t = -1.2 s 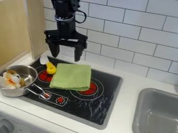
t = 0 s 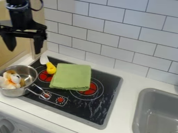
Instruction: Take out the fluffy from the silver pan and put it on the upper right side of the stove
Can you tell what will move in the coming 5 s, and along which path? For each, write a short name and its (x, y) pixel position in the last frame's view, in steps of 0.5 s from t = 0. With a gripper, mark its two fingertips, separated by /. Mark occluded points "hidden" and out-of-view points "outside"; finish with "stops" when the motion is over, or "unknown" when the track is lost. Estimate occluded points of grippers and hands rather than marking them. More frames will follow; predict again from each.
white and brown plush dog: (11, 80) (11, 80) (11, 80) (11, 81) (8, 81) (8, 80) (28, 68) (48, 57) (83, 62) (122, 79) (133, 89)
silver pan: (18, 82) (18, 82) (18, 82) (18, 82) (14, 84) (11, 87) stops
black robot gripper: (12, 51)/(37, 54) (9, 59)/(31, 63) (5, 68)/(25, 72) (2, 77)/(19, 81) (3, 78)/(12, 80) (7, 74)/(10, 75) (27, 62)/(29, 63) (46, 50)/(49, 51) (84, 55)/(87, 56) (123, 73)/(126, 73) (133, 85)/(137, 86)

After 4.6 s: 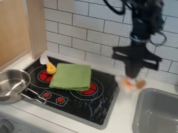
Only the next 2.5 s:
white and brown plush dog: (130, 83) (134, 91) (134, 92) (133, 91) (133, 89) (132, 88)
black robot gripper: (130, 77)/(133, 78) (134, 86)/(137, 88) (132, 88)/(139, 90) (124, 84)/(142, 90) (118, 72)/(142, 79) (115, 62)/(141, 68)

